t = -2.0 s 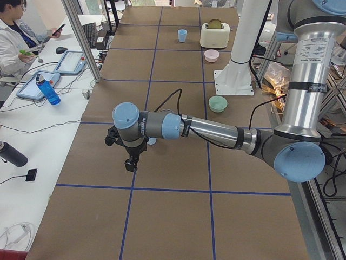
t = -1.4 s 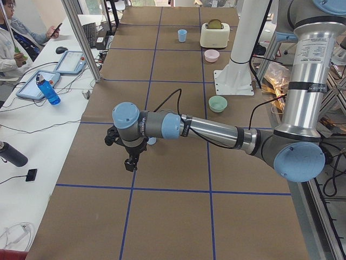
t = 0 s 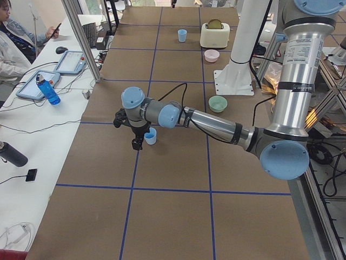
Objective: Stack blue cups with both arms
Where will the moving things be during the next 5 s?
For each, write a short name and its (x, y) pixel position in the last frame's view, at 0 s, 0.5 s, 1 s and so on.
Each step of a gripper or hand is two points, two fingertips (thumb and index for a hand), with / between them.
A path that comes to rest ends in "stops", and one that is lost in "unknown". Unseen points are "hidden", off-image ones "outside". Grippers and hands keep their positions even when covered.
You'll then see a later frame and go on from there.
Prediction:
light blue cup: (151, 136) (151, 136) (151, 136) (151, 136) (151, 136) (151, 136) (151, 136) (152, 134) (153, 131) (152, 124) (151, 112)
hand on the left: outside outside outside (30, 41)/(35, 44) (17, 29)/(25, 28) (3, 16)/(14, 12) (4, 11)/(11, 10) (5, 9)/(12, 8) (6, 7)/(14, 6) (13, 18)/(19, 18) (26, 48)/(30, 51)
robot's left gripper: (141, 149)/(148, 133) (145, 145)/(151, 130) (145, 146)/(151, 132) (146, 144)/(151, 130) (144, 142)/(148, 128) (144, 142)/(148, 130) (146, 142)/(149, 131) (150, 142)/(152, 133) (153, 137)/(153, 136) (152, 129)/(152, 128) (150, 116)/(150, 115)
robot's right gripper: (173, 7)/(173, 4) (176, 13)/(174, 10) (179, 19)/(176, 15) (179, 22)/(176, 19) (179, 22)/(175, 19) (181, 26)/(176, 23) (181, 28)/(177, 24) (182, 29)/(177, 26) (183, 31)/(178, 27) (184, 32)/(180, 29) (185, 33)/(181, 30)

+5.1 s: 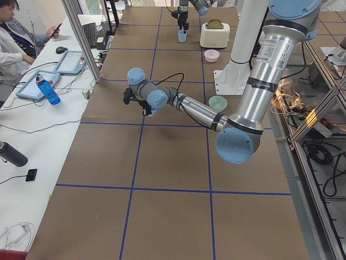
light blue cup: (151, 109) (151, 106) (152, 101) (153, 96) (154, 88) (156, 81) (159, 78) (161, 77) (162, 77) stops
light blue cup: (182, 36) (182, 36) (180, 35) (178, 34) (172, 32) (165, 31) (161, 31) (158, 31) (158, 33) (158, 34) (158, 37)
robot's left gripper: (150, 114)/(150, 113) (150, 110)/(151, 109) (150, 107)/(150, 107) (153, 101)/(153, 100) (156, 93)/(156, 93) (156, 84)/(156, 83) (158, 80)/(158, 80) (162, 79)/(162, 78) (165, 78)/(165, 78) (166, 79)/(166, 78) (166, 79)/(166, 75)
robot's right gripper: (185, 33)/(181, 30) (182, 33)/(180, 31) (179, 31)/(179, 31) (178, 30)/(177, 30) (171, 28)/(171, 28) (164, 27)/(164, 27) (159, 27)/(159, 27) (157, 27)/(157, 27) (157, 30)/(157, 30) stops

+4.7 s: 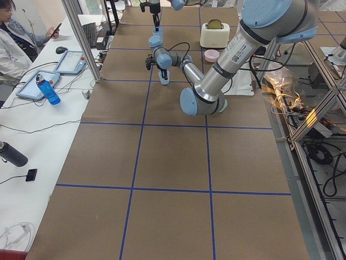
light blue cup: (158, 35) (159, 38) (160, 42) (161, 51) (163, 57) (165, 63) (166, 65) (167, 67) (167, 68) (165, 67) (164, 66)
robot's left gripper: (166, 79)/(166, 78) (163, 78)/(163, 70) (156, 81)/(156, 71) (146, 95)/(148, 84) (138, 110)/(143, 99) (138, 114)/(142, 103) (138, 115)/(142, 104) (140, 117)/(144, 106) stops
robot's right gripper: (157, 31)/(157, 31) (157, 33)/(157, 32) (159, 38)/(159, 38) (160, 46)/(160, 46) (162, 55)/(162, 54) (164, 59)/(164, 59) (164, 61)/(164, 61) (165, 62)/(165, 62) (166, 63)/(166, 63) (165, 63)/(164, 63) (162, 62)/(162, 62)

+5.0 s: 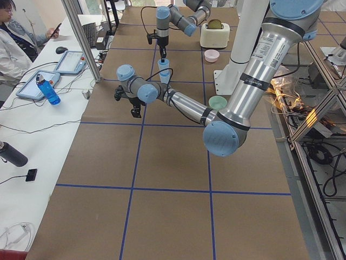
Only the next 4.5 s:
light blue cup: (164, 66) (164, 67) (163, 67) (164, 70) (164, 72) stops
robot's left gripper: (140, 117)/(144, 106) (140, 117)/(144, 106) (140, 117)/(144, 106) (140, 117)/(144, 106) (139, 116)/(144, 105) (135, 115)/(140, 103) (129, 132)/(136, 118) (138, 152)/(146, 137) (142, 163)/(150, 146) (147, 170)/(155, 153)
robot's right gripper: (162, 62)/(162, 62) (161, 63)/(161, 63) (162, 63)/(162, 63) (162, 64)/(162, 62) (161, 60)/(159, 54) (155, 42)/(154, 37) (152, 30)/(151, 26) (153, 22)/(153, 17) (147, 8)/(147, 2) (160, 2)/outside

